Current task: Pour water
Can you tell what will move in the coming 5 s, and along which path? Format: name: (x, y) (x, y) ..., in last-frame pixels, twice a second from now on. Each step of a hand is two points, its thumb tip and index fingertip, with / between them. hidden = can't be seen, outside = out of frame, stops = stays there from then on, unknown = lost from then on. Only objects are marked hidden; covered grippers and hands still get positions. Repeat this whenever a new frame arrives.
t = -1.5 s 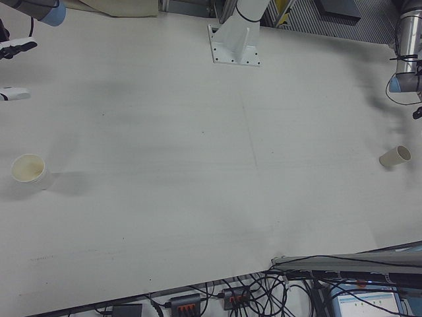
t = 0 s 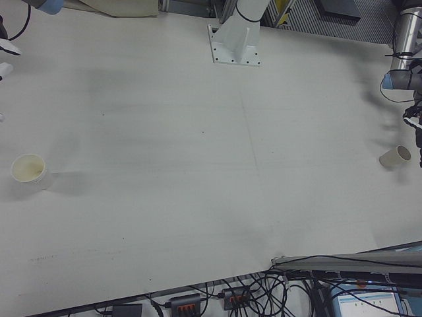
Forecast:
left robot hand: (21, 54)/(12, 67) (18, 49)/(9, 63) (15, 44)/(5, 59) (12, 41)/(3, 56) (12, 39)/(3, 57) (12, 37)/(3, 57) (12, 37)/(3, 57) (12, 38)/(4, 57) (19, 45)/(10, 62) (26, 53)/(17, 66) outside
right robot hand: (404, 119)/(421, 165) (400, 125)/(421, 169) (397, 131)/(421, 174) (394, 135)/(421, 177) (391, 136)/(418, 177) (388, 136)/(415, 177) (385, 140)/(409, 175) (385, 147)/(398, 169) (389, 152)/(397, 166) stops

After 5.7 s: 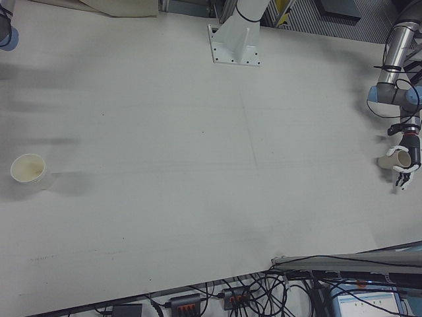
white paper cup: (32, 172) (32, 172) (32, 172) (32, 172) (32, 172) (42, 171) (55, 170) (68, 167) (85, 155) (133, 131) (202, 113)
beige paper cup: (394, 159) (392, 160) (391, 160) (392, 159) (393, 159) (394, 157) (395, 156) (396, 154) (393, 149) (366, 140) (337, 135)
left robot hand: outside outside (6, 138)/(1, 189) (18, 144)/(8, 191) (29, 149)/(15, 193) (42, 152)/(36, 189) (56, 154)/(60, 184) (71, 152)/(81, 177) (88, 139)/(97, 163) (130, 113)/(150, 144) (227, 96)/(249, 128)
right robot hand: (387, 155)/(393, 168) (384, 155)/(389, 168) (381, 156)/(385, 168) (382, 155)/(386, 167) (383, 154)/(387, 166) (384, 153)/(388, 165) (384, 152)/(389, 164) (385, 150)/(390, 162) (384, 143)/(387, 156) (355, 132)/(357, 144) (322, 129)/(323, 140)

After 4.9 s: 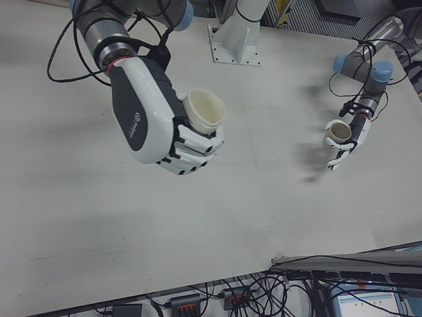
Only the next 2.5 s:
white paper cup: (202, 113) hidden hidden hidden hidden (133, 98)
beige paper cup: (337, 135) hidden hidden (292, 124) (306, 130) (333, 140)
left robot hand: (197, 97)/(222, 132) (316, 94)/(330, 115) (327, 98)/(341, 111) (318, 103)/(333, 110) (259, 101)/(272, 110) (154, 93)/(162, 110)
right robot hand: (326, 128)/(326, 139) (312, 130)/(314, 143) (301, 127)/(302, 140) (290, 123)/(290, 136) (298, 126)/(297, 138) (322, 133)/(324, 146)

